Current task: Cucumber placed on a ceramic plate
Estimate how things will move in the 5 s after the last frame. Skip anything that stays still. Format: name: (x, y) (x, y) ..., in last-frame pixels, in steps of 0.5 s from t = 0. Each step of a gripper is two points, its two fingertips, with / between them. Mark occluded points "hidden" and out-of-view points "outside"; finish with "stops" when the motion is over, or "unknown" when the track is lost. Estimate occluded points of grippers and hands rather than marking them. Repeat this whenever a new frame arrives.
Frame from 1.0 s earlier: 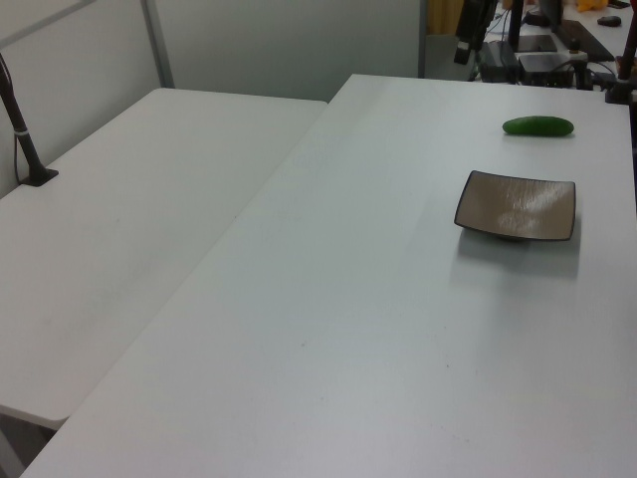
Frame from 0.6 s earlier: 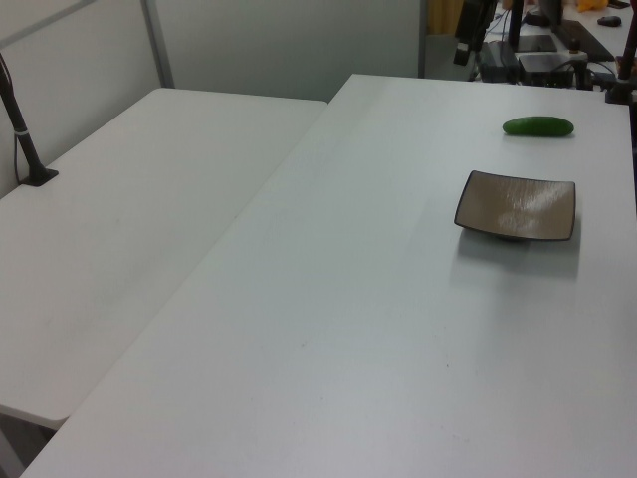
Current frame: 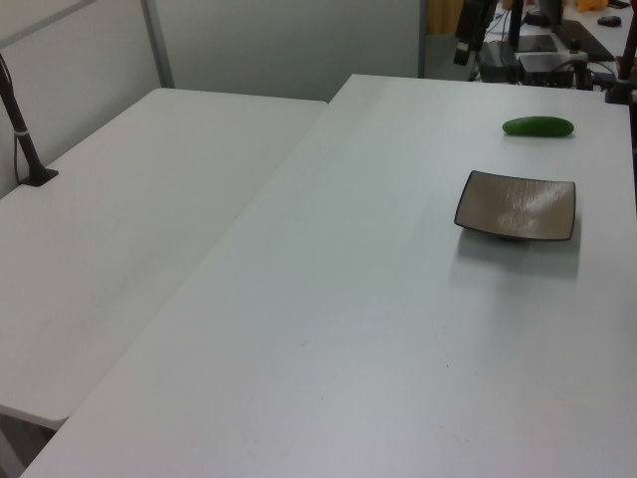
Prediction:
green cucumber: (538, 126) (538, 126) (538, 126) (538, 126) (538, 126) (538, 126) (538, 126) (538, 126) (538, 126) (537, 118) (533, 80)
gripper: (474, 53)/(461, 66) (473, 54)/(462, 68) (485, 56)/(492, 71) (500, 49)/(505, 63) (524, 28)/(519, 45) (534, 56)/(525, 75) (539, 90)/(531, 110) (541, 112)/(533, 132) (540, 125)/(535, 136) (539, 122)/(536, 131) (534, 82)/(532, 91)

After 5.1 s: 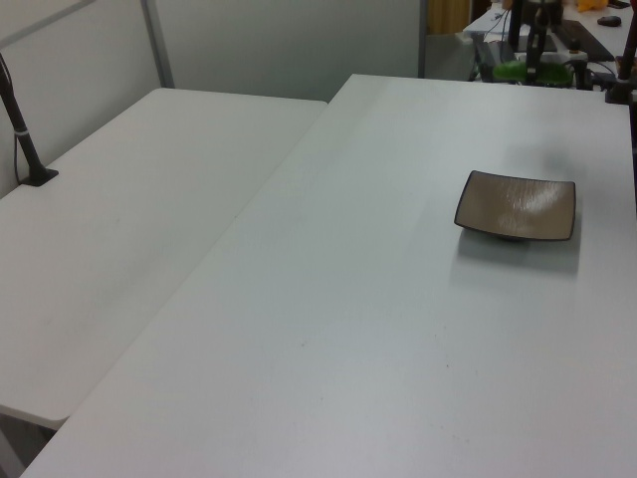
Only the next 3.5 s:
green cucumber: (532, 73) (531, 63) (528, 93) (525, 146) (525, 188) (520, 203) (522, 207) (519, 201)
gripper: (532, 74)/(531, 82) (528, 66)/(530, 74) (525, 98)/(529, 104) (521, 152)/(524, 160) (524, 194)/(527, 203) (521, 186)/(525, 204) (494, 113)/(489, 131) (489, 65)/(484, 82)

